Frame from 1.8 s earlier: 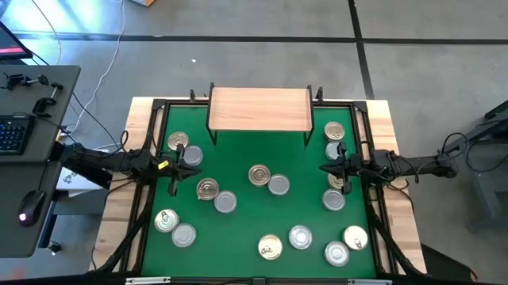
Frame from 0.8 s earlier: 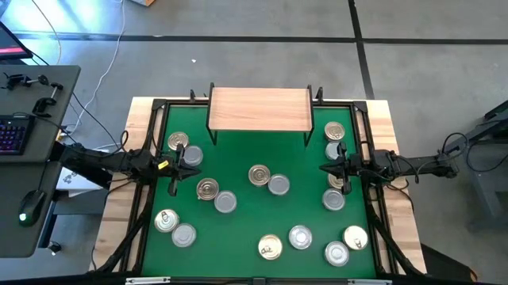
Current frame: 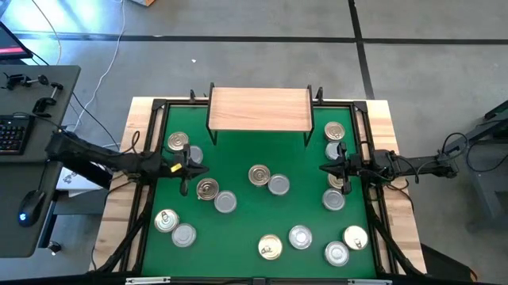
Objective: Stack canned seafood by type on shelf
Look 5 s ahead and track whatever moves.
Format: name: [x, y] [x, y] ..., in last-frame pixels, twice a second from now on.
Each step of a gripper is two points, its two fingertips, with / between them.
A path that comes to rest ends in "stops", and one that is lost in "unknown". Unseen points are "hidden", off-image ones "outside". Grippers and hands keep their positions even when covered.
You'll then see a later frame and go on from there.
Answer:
blue-labelled pull-tab can: [207, 189] [207, 189] [207, 189] [207, 188] [207, 187] [206, 186] [200, 177] [202, 172] [202, 171] hidden [199, 177]
robot's left gripper: [211, 170]/[211, 170] [218, 180]/[218, 180] [205, 187]/[205, 187] [204, 184]/[204, 184] [203, 180]/[203, 180] [201, 177]/[201, 177] [196, 177]/[196, 177] [191, 170]/[191, 170] [198, 174]/[202, 179] [192, 169]/[200, 176] [192, 170]/[200, 176]

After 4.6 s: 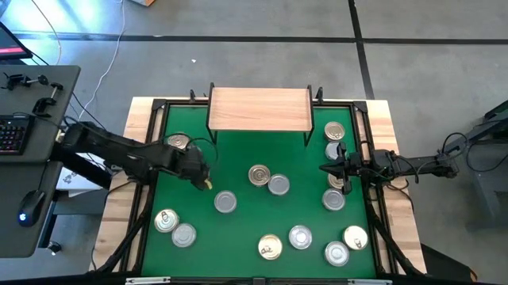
blue-labelled pull-tab can: hidden [199, 177] [200, 177] [201, 176] [202, 178] [216, 167] [237, 148] hidden hidden hidden [227, 103]
robot's left gripper: [192, 171]/[200, 176] [190, 168]/[199, 173] [195, 168]/[206, 172] [194, 167]/[208, 172] [198, 171]/[207, 176] [214, 180]/[219, 188] [233, 114]/[235, 123] [225, 100]/[226, 108] [227, 103]/[228, 119] [226, 100]/[231, 112] [225, 100]/[226, 100]

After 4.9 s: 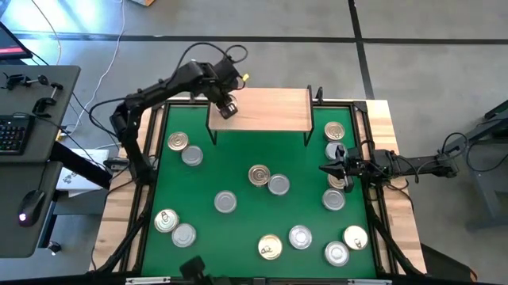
plain silver can: [279, 185] [279, 185] [279, 185] [279, 185] [279, 185] [279, 185] [279, 187] [279, 190] [279, 192] [286, 196] [293, 194]
robot's left gripper: [225, 99]/[226, 101] [228, 103]/[228, 103] [222, 96]/[222, 96] [221, 93]/[221, 93] [225, 96]/[225, 96] [255, 158]/[255, 158] [259, 181]/[259, 181] stops
robot's right gripper: [319, 167]/[319, 167] [319, 167]/[319, 167] [319, 167]/[319, 167] [319, 167]/[319, 167] [320, 166]/[320, 166] [317, 175]/[317, 175] [298, 173]/[298, 173] [284, 184]/[284, 184] [290, 193]/[290, 193] [296, 201]/[296, 201] [296, 202]/[296, 202]

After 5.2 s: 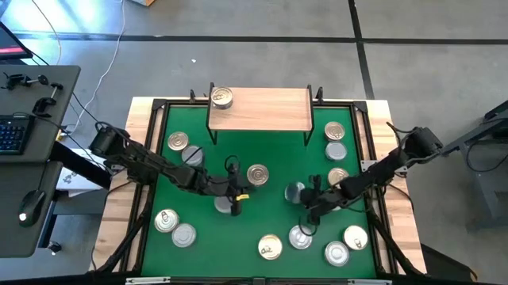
plain silver can: [295, 193] [302, 177] [308, 169] [306, 169] [282, 194] [282, 194] [280, 195] [276, 200] [275, 207] stops
robot's left gripper: [257, 191]/[257, 191] [262, 197]/[262, 197] [262, 197]/[262, 197] [262, 197]/[262, 197] [270, 199]/[270, 199] [274, 191]/[274, 191] [270, 197]/[270, 197] stops
robot's right gripper: [297, 202]/[297, 202] [298, 197]/[299, 191] [311, 183]/[312, 173] [300, 180]/[301, 175] [284, 202]/[284, 198] [299, 206]/[299, 203] [292, 206]/[291, 196] [288, 202]/[285, 189] [286, 207]/[281, 195] [285, 208]/[281, 195] [288, 216]/[283, 203]

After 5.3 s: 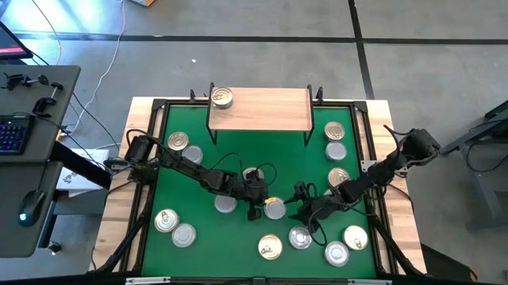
plain silver can: [275, 208] [275, 208] [272, 206] [270, 195] [276, 179] [278, 172] [278, 181] [277, 186] [276, 186] [276, 186] [275, 190]
robot's left gripper: [267, 200]/[267, 200] [267, 201]/[267, 201] [266, 200]/[266, 200] [262, 200]/[262, 200] [263, 199]/[263, 199] [278, 174]/[278, 174] [278, 176]/[278, 176] [276, 179]/[276, 179] [274, 177]/[274, 177] [273, 177]/[273, 177] [271, 182]/[271, 182]
robot's right gripper: [288, 217]/[283, 204] [287, 217]/[283, 204] [286, 216]/[281, 203] [280, 216]/[275, 202] [285, 200]/[284, 184] [289, 198]/[289, 182] [293, 201]/[294, 187] [295, 204]/[296, 190] [293, 203]/[294, 189] [285, 202]/[285, 188] [284, 199]/[285, 185]

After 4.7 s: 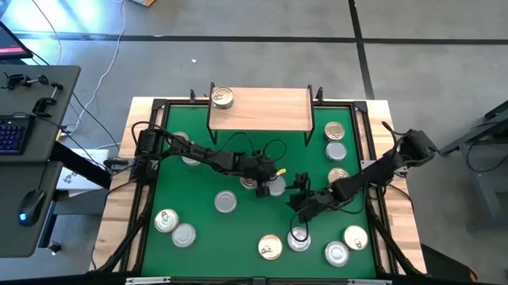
plain silver can: [275, 186] [275, 193] [275, 195] [274, 197] [273, 195] [279, 192] [281, 148] [286, 119] [284, 115] stops
robot's left gripper: [271, 178]/[271, 178] [274, 185]/[274, 185] [263, 190]/[263, 190] [263, 199]/[263, 199] [261, 193]/[261, 193] [253, 190]/[253, 190] [253, 186]/[253, 186] [271, 161]/[271, 161] [281, 120]/[281, 120] [279, 116]/[279, 116] [279, 110]/[279, 110]
robot's right gripper: [285, 203]/[284, 189] [287, 200]/[288, 187] [285, 204]/[285, 187] [273, 210]/[272, 191] [273, 206]/[275, 190] [280, 204]/[283, 187] [281, 159]/[288, 142] [287, 124]/[295, 110] [283, 126]/[292, 111] [283, 126]/[292, 110] [284, 114]/[295, 98]

